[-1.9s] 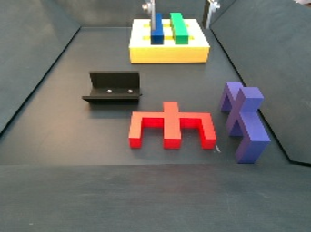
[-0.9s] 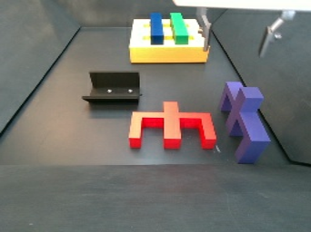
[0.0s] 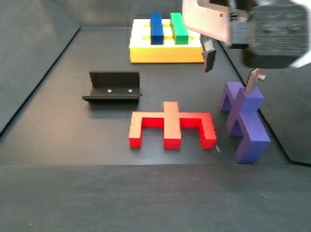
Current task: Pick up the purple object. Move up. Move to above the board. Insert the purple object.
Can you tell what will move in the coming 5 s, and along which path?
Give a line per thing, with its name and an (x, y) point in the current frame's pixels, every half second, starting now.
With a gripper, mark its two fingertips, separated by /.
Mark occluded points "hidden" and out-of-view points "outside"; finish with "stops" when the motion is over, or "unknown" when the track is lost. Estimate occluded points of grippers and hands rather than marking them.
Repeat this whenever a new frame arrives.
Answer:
purple three-pronged block: (244, 119) (244, 119) (244, 119) (244, 119) (244, 119) (244, 119) (244, 117) (244, 116) (244, 115) (251, 102) (266, 63)
gripper: (208, 69)/(246, 88) (213, 68)/(240, 91) (229, 74)/(250, 101) (230, 85)/(249, 113) (239, 86)/(254, 115) (238, 87)/(252, 116) (241, 93)/(247, 106) (242, 90)/(248, 103) (240, 90)/(247, 102) (245, 79)/(252, 92) (270, 23)/(282, 33)

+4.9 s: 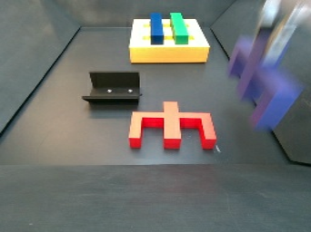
purple three-pronged block: (263, 77) (277, 7) hidden hidden hidden hidden hidden hidden (167, 1) (168, 2) (168, 3)
gripper: (262, 38)/(273, 49) outside outside outside outside outside outside outside outside outside outside

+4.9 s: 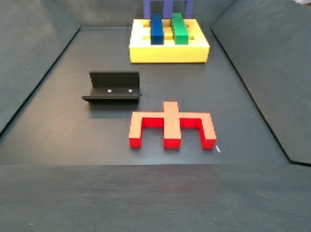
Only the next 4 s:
purple three-pronged block: (168, 3) (167, 3) (166, 2) (167, 7) (167, 10) (168, 12) (168, 13) (167, 14) (166, 16)
gripper: outside outside outside outside outside outside outside (161, 1)/(172, 0) (159, 5)/(170, 4)

